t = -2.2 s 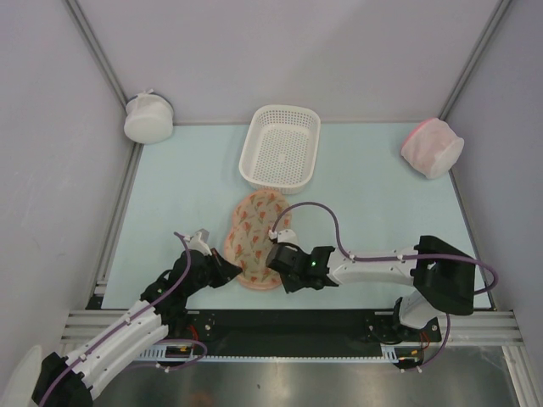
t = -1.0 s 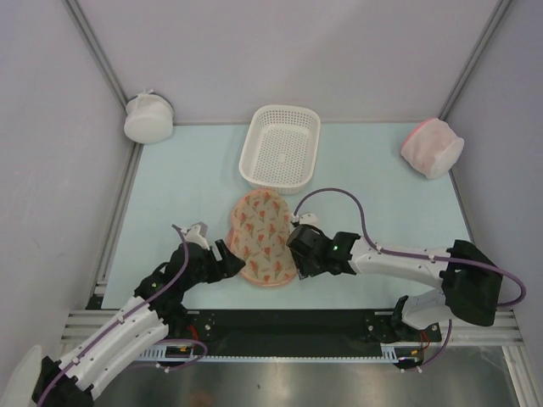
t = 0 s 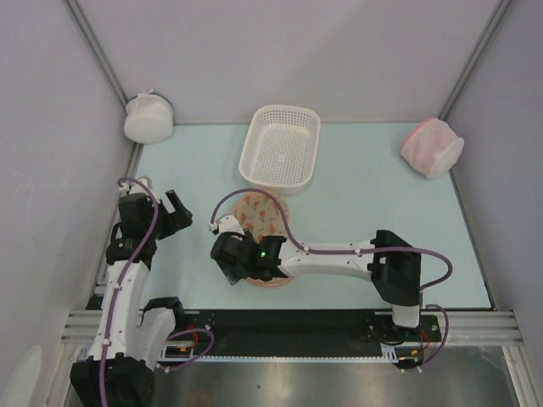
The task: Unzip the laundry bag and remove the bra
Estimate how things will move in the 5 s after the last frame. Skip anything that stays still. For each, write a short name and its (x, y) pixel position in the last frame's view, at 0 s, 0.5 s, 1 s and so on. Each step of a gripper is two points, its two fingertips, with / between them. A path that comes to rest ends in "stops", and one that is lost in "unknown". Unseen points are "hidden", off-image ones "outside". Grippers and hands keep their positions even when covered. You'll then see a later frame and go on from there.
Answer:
pink floral laundry bag: (262, 238) (262, 238) (262, 238) (262, 239) (262, 239) (273, 238) (285, 237) (293, 239) stops
robot's left gripper: (163, 226)/(190, 214) (166, 225)/(192, 214) (167, 225)/(193, 213) (167, 224)/(193, 213) (168, 224)/(193, 213) (168, 224)/(194, 213) (170, 223)/(195, 213) (169, 222)/(195, 212) (201, 221)/(227, 218) (242, 247)/(268, 253) (249, 250)/(275, 257)
robot's right gripper: (231, 271)/(249, 258) (230, 265)/(244, 254) (244, 257)/(245, 256) (238, 245)/(238, 245) (266, 233)/(266, 233) (313, 235)/(313, 235) (344, 240)/(344, 240) (351, 248)/(358, 250) (343, 239)/(371, 244) (334, 236)/(362, 242) (331, 235)/(359, 240)

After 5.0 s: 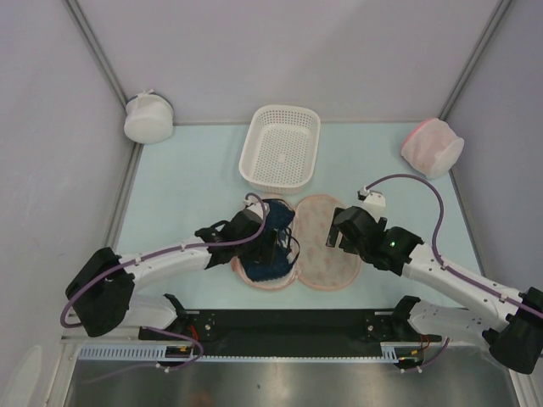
dark blue bra: (268, 240) (271, 238) (270, 219) (264, 153) (284, 102) (285, 152) (284, 159) stops
robot's left gripper: (249, 249)/(275, 257) (268, 254)/(269, 254) (272, 214)/(272, 214) (261, 141)/(261, 141) (285, 90)/(285, 90) (287, 156)/(287, 156) (259, 143)/(284, 150) (241, 143)/(268, 149) (214, 173)/(242, 176) (191, 196)/(220, 197) (189, 196)/(219, 197)
robot's right gripper: (331, 235)/(359, 240) (332, 236)/(360, 241) (334, 235)/(361, 240) (332, 232)/(360, 238) (331, 234)/(358, 239) (332, 237)/(359, 243) (329, 236)/(355, 242) (340, 234)/(366, 241) (349, 247)/(369, 255) (355, 258)/(358, 259) (365, 256)/(365, 256)

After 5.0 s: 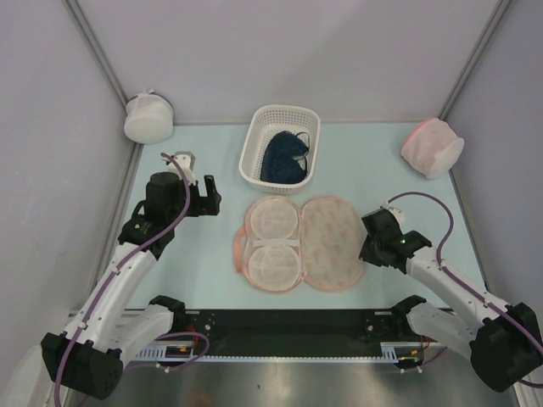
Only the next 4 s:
pink floral laundry bag: (301, 243) (301, 240) (287, 240) (280, 243) stops
robot's left gripper: (189, 196)/(219, 197) (189, 197)/(219, 198) (189, 197)/(218, 198) (187, 196)/(217, 198) (187, 197)/(217, 199) (187, 197)/(217, 199) (179, 198)/(210, 197) (171, 199)/(203, 195) (169, 198)/(200, 194)
robot's right gripper: (364, 257)/(364, 257) (358, 238)/(358, 238) (305, 247)/(305, 247) (268, 254)/(268, 254) (256, 258)/(262, 257) (251, 252)/(277, 246) (319, 219)/(346, 220) (358, 207)/(388, 212) (360, 209)/(389, 214)

